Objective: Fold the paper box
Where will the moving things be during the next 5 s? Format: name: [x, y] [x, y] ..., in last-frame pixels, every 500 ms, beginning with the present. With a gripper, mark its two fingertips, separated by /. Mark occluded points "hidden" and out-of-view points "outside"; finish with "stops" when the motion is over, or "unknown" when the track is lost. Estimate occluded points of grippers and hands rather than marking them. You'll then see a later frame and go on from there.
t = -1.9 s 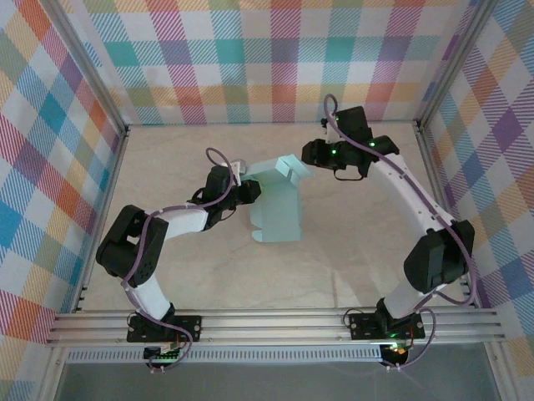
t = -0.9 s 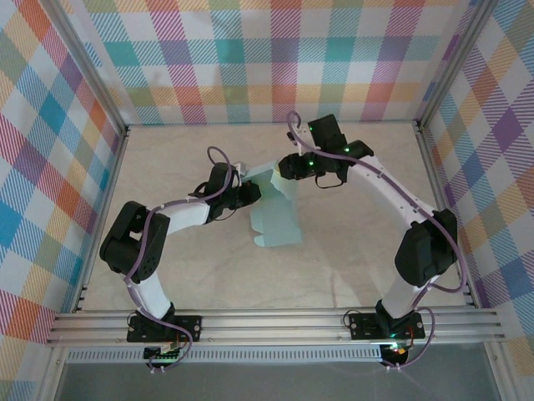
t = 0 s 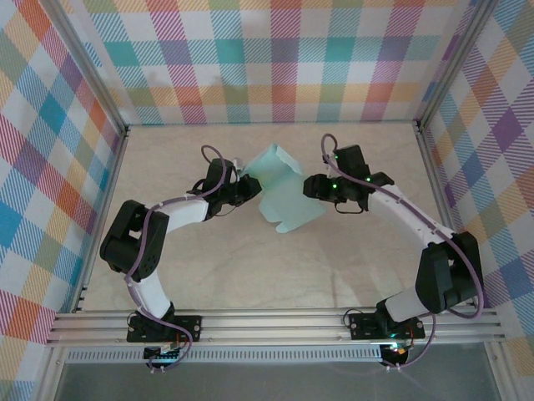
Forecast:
robot's right gripper: [306, 189]/[318, 191] [307, 185]/[313, 191] [309, 169]/[320, 173] [292, 150]/[303, 148] [279, 163]/[286, 160] [281, 165]/[286, 161] [277, 170]/[282, 165] [275, 168]/[281, 162] [278, 163]/[280, 160] [279, 160]/[281, 157] [278, 158]/[281, 154]

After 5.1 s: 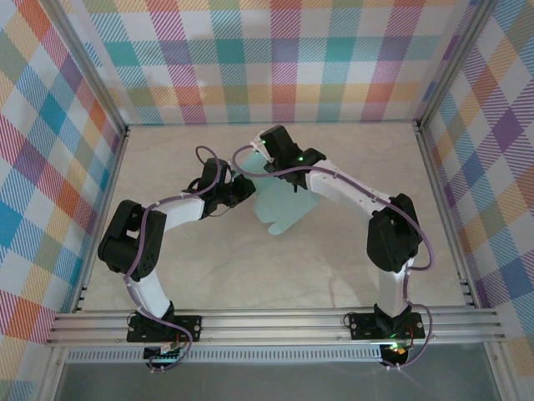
light teal paper box: [277, 189] [276, 188] [277, 189] [277, 189] [277, 189] [278, 193] [278, 192] [276, 193] [260, 211] [245, 228] [236, 239]
robot's left gripper: [255, 189]/[256, 188] [255, 189]/[256, 188] [256, 189]/[257, 189] [256, 189]/[257, 188] [257, 188]/[258, 188] [258, 189]/[259, 188] [261, 184]/[262, 184] [259, 189]/[260, 188] [243, 195]/[245, 195] [220, 215]/[222, 215] [218, 226]/[219, 226]
robot's right gripper: [277, 158]/[281, 154] [278, 153]/[278, 153] [277, 152]/[278, 151] [278, 151]/[278, 150] [273, 158]/[280, 148] [268, 168]/[285, 148] [270, 164]/[292, 143] [275, 152]/[302, 137] [293, 163]/[320, 156] [291, 181]/[316, 174] [294, 180]/[318, 174]

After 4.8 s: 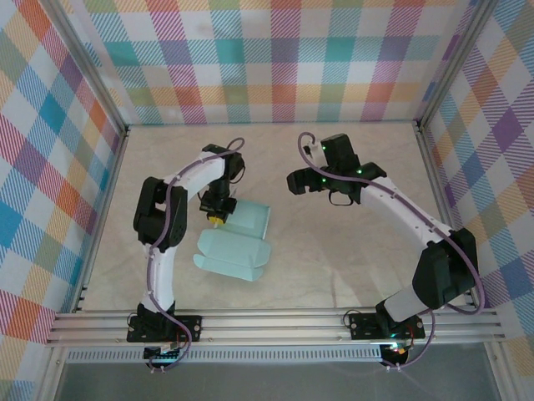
light teal paper box: [236, 239] [236, 239] [237, 238] [234, 241] [228, 248] [226, 239] [229, 231] [229, 229] [229, 229] [232, 224] [241, 212]
robot's left gripper: [217, 224]/[219, 224] [217, 222]/[223, 224] [218, 219]/[226, 222] [221, 218]/[223, 219] [214, 228]/[216, 229] [212, 226]/[213, 226] [213, 217]/[215, 218] [212, 213]/[220, 218] [206, 196]/[226, 203] [147, 208]/[177, 194] [152, 226]/[175, 206]
robot's right gripper: [292, 181]/[316, 174] [293, 181]/[317, 175] [292, 183]/[315, 177] [287, 188]/[308, 182] [285, 191]/[306, 187] [285, 191]/[306, 187] [285, 193]/[307, 188] [285, 193]/[307, 189] [283, 195]/[305, 190] [245, 199]/[265, 188] [246, 199]/[266, 188]

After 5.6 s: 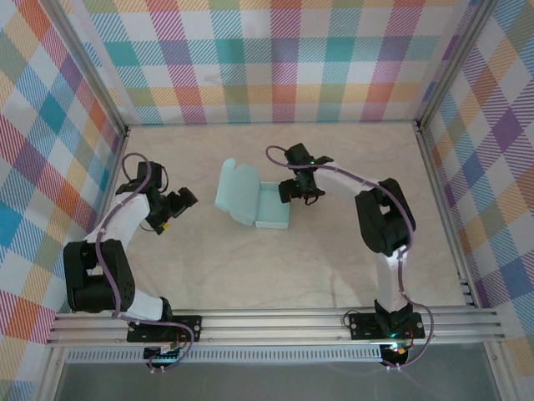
light teal paper box: [252, 197] [252, 195] [249, 191] [251, 185] [251, 185] [251, 185] [251, 185] [253, 190] [256, 204] [257, 209] [257, 209]
robot's left gripper: [170, 224]/[192, 205] [169, 225]/[193, 207] [170, 231]/[193, 213] [183, 241]/[204, 222] [199, 219]/[216, 207] [211, 216]/[219, 210] [215, 215]/[220, 212] [225, 221]/[229, 218] [226, 235]/[230, 233] [212, 243]/[220, 240] [184, 196]/[213, 193]
robot's right gripper: [286, 197]/[310, 192] [300, 209]/[321, 207] [274, 226]/[286, 222] [257, 222]/[275, 216] [284, 191]/[299, 194] [287, 203]/[291, 204] [278, 208]/[280, 209] [281, 215]/[283, 216] [284, 227]/[286, 228] [291, 225]/[297, 228] [284, 201]/[303, 192]

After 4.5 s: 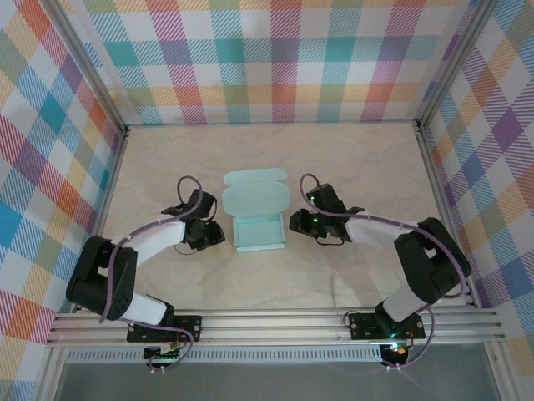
robot's left gripper: [211, 243]/[219, 239] [184, 195]/[213, 192] [195, 181]/[224, 182] [199, 182]/[227, 185] [200, 184]/[228, 188] [207, 183]/[232, 190] [217, 179]/[232, 189] [224, 184]/[236, 194] [226, 188]/[234, 195] [227, 190]/[232, 194] [230, 193]/[231, 193]
robot's right gripper: [291, 225]/[298, 227] [284, 201]/[303, 192] [282, 176]/[294, 164] [280, 184]/[285, 180] [283, 190]/[285, 189] [285, 191]/[285, 191] [284, 189]/[284, 189] [284, 181]/[284, 181] stops

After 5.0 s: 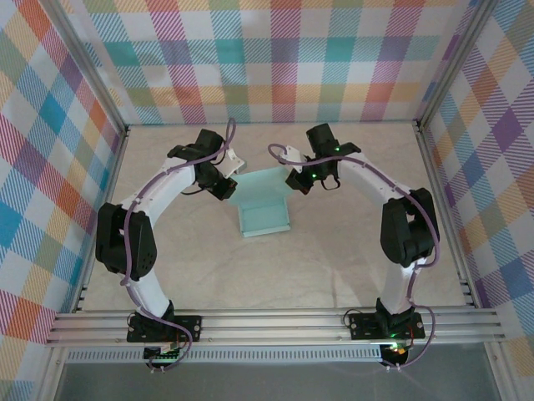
light teal paper box: [261, 200] [261, 202] [260, 203] [260, 203] [262, 200] [265, 194] [268, 191] [269, 196] [270, 201] stops
robot's left gripper: [230, 193]/[231, 193] [231, 193]/[231, 193] [231, 192]/[231, 193] [231, 192]/[231, 193] [233, 186]/[234, 186] [237, 174]/[238, 174] [246, 180]/[246, 180] [248, 186]/[249, 186] [247, 192]/[248, 192] stops
robot's right gripper: [287, 183]/[287, 183] [288, 191]/[291, 186] [286, 187]/[288, 183] [288, 188]/[288, 188] [285, 180]/[286, 179] [284, 172]/[284, 172] [290, 179]/[290, 179] [292, 186]/[292, 186] [291, 191]/[292, 191] [283, 202]/[296, 200] [294, 189]/[316, 185]

